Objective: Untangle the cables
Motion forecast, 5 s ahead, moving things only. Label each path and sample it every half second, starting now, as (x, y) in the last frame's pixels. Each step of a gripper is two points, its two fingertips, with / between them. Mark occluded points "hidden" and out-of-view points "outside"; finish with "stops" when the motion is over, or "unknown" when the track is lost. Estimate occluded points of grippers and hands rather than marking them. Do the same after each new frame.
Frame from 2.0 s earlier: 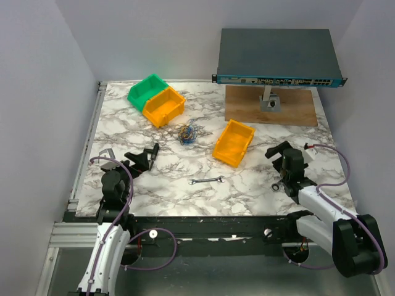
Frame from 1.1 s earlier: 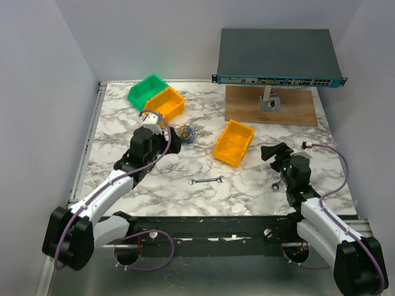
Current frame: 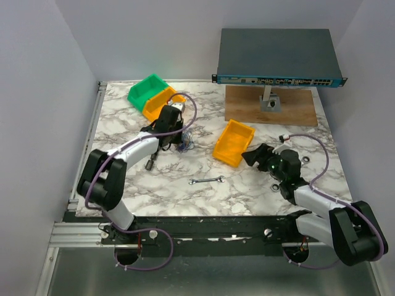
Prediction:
yellow bin: (234, 142) (234, 142) (251, 135) (264, 135) stops
multicoloured cable bundle: (183, 141) (186, 158) (188, 155) (193, 156) (202, 159) (203, 160) (195, 150) (191, 152) (189, 154) (188, 162) (187, 162)
thin blue cable: (185, 143) (188, 160) (191, 157) (195, 157) (204, 160) (207, 161) (205, 150) (209, 152) (210, 156) (202, 168) (200, 168)
thin dark cable: (182, 140) (185, 157) (187, 154) (192, 154) (201, 159) (201, 160) (192, 148) (188, 150) (186, 152) (186, 159) (186, 159)
robot's left gripper: (181, 137)/(181, 137) (185, 153)/(185, 153) (187, 147)/(187, 147) (190, 149)/(190, 149) (201, 152)/(201, 152) (204, 155)/(204, 155) (176, 143)/(176, 143) (175, 144)/(175, 144) (167, 146)/(167, 146) (180, 149)/(180, 149) (181, 149)/(181, 149)
robot's right gripper: (243, 153)/(255, 157) (243, 144)/(249, 146) (261, 137)/(262, 138) (263, 120)/(280, 131) (219, 148)/(231, 145) (214, 157)/(215, 157) (250, 138)/(250, 138) (266, 142)/(266, 142) (266, 139)/(270, 141) (199, 162)/(212, 152) (189, 164)/(189, 164)

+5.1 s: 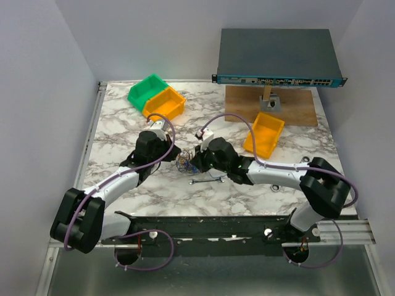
multicoloured cable bundle: (187, 162) (185, 154) (174, 157) (176, 157) (176, 158) (176, 158) (181, 160) (189, 162) (201, 161) (202, 151) (178, 155)
thin blue cable: (199, 168) (201, 159) (195, 157) (197, 155) (197, 155) (197, 155) (198, 157) (201, 160) (211, 161) (228, 150) (251, 156)
thin dark cable: (186, 159) (184, 152) (172, 154) (174, 155) (174, 155) (174, 155) (181, 157) (190, 159) (199, 157) (193, 145) (176, 146)
robot's left gripper: (181, 149)/(181, 149) (172, 146)/(172, 146) (157, 146)/(157, 146) (158, 147)/(170, 145) (158, 142)/(172, 142) (171, 142)/(180, 144) (176, 152)/(177, 152) (195, 153)/(195, 153) (206, 157)/(206, 157) (174, 140)/(174, 140) (163, 144)/(163, 144)
robot's right gripper: (191, 160)/(191, 160) (242, 138)/(242, 138) (281, 135)/(282, 135) (224, 147)/(239, 144) (219, 149)/(233, 145) (219, 149)/(233, 144) (218, 149)/(233, 144) (203, 167)/(214, 159) (203, 167)/(204, 166) (248, 140)/(249, 140) (269, 142)/(272, 144)

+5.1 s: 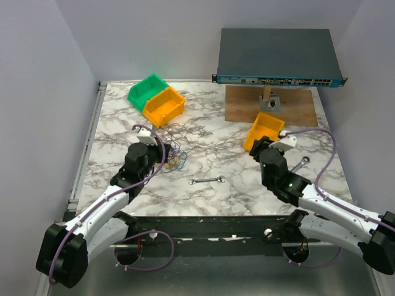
multicoloured cable bundle: (173, 155) (185, 160) (186, 162) stops
thin blue cable: (256, 157) (231, 177) (226, 182) (227, 182) (231, 159) (243, 136) (257, 130) (262, 136) (260, 140) stops
thin dark cable: (173, 147) (186, 152) (187, 153) (186, 152) (186, 152) (186, 152) (186, 152) (186, 152) (186, 152) (188, 154) (189, 155)
robot's left gripper: (170, 144)/(170, 144) (182, 148)/(182, 148) (178, 146)/(178, 146) (178, 147)/(178, 147) (177, 147)/(177, 147) (177, 147)/(177, 147) (177, 147)/(177, 147) (177, 147)/(177, 147) (177, 147)/(177, 147) (181, 147)/(181, 147) (183, 150)/(183, 150)
robot's right gripper: (256, 140)/(267, 144) (211, 157)/(225, 149) (221, 163)/(240, 160) (217, 170)/(232, 166) (227, 158)/(227, 158) (250, 119)/(250, 119) (269, 118)/(269, 118) (267, 127)/(268, 127) (251, 123)/(267, 129) (208, 153)/(221, 147) (191, 164)/(202, 153)

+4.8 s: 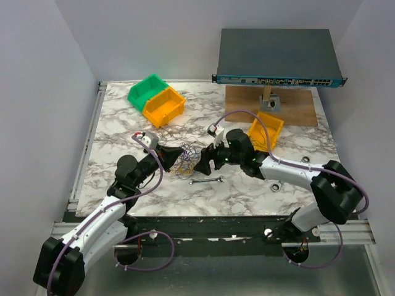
multicoloured cable bundle: (188, 162) (186, 163) (179, 162) (185, 164) (186, 169) (199, 163) (209, 163) (210, 165) (206, 166) (195, 163) (201, 166)
thin dark cable: (189, 155) (187, 156) (178, 155) (186, 158) (187, 162) (192, 152) (197, 151) (192, 139) (181, 120) (172, 132) (167, 134)
robot's left gripper: (183, 148)/(183, 148) (177, 147)/(177, 147) (170, 147)/(170, 147) (181, 149)/(181, 149) (183, 151)/(183, 151) (162, 146)/(162, 146) (152, 143)/(152, 143) (151, 107)/(151, 107) (126, 72)/(126, 72) (132, 97)/(132, 97) (114, 96)/(114, 96)
robot's right gripper: (194, 168)/(204, 157) (200, 156)/(200, 156) (211, 147)/(228, 143) (187, 164)/(198, 151) (187, 159)/(187, 158) (214, 144)/(214, 144) (231, 153)/(232, 153) (234, 153)/(234, 153) (232, 152)/(247, 153) (220, 159)/(236, 156) (186, 160)/(200, 153)

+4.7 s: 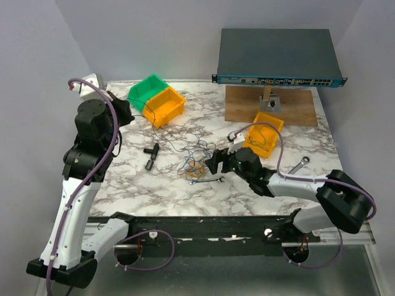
multicoloured cable bundle: (194, 164) (206, 167) (217, 170) (229, 165) (227, 166) (227, 166) (227, 166) (226, 166) (239, 167) (248, 165) (247, 163)
thin dark cable: (172, 134) (164, 134) (157, 134) (170, 141) (195, 153) (211, 154) (216, 153) (213, 149) (189, 141) (166, 132) (162, 132)
robot's left gripper: (127, 101)/(127, 101) (109, 95)/(109, 95) (78, 101)/(78, 101) (102, 115)/(102, 115) (150, 144)/(169, 141) (193, 154)/(206, 161) (206, 152)/(211, 155) (209, 146)/(209, 146) (200, 136)/(200, 136) (153, 120)/(153, 120) (155, 117)/(155, 117)
robot's right gripper: (205, 161)/(221, 155) (185, 160)/(193, 156) (222, 162)/(222, 162) (241, 157)/(241, 157) (232, 157)/(232, 157) (230, 155)/(231, 155) (230, 154)/(230, 154) (216, 162)/(235, 159) (229, 166)/(230, 166) (253, 158)/(253, 158) (240, 163)/(240, 163)

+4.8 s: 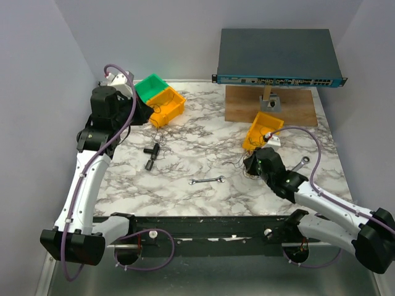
multicoloured cable bundle: (249, 163) (244, 163) (238, 164) (235, 164) (235, 164) (235, 164) (235, 164) (235, 164) (234, 166) stops
thin dark cable: (159, 126) (167, 139) (175, 152) (180, 161) (180, 164) (181, 165) (181, 168) (175, 159) (164, 117) (165, 103) (171, 116)
robot's left gripper: (153, 109)/(153, 109) (163, 142)/(163, 142) (157, 152)/(173, 151) (165, 157)/(184, 156) (171, 159)/(188, 156) (175, 159)/(193, 158) (178, 162)/(187, 163) (169, 151)/(169, 151) (154, 105)/(154, 105) (158, 95)/(158, 95) (169, 118)/(169, 118)
robot's right gripper: (246, 161)/(246, 161) (233, 164)/(234, 164) (233, 164)/(233, 164) (233, 163)/(233, 163) (232, 163)/(233, 163) (232, 164)/(233, 163) (232, 164)/(233, 163) (232, 163)/(233, 163) (231, 165)/(231, 165) stops

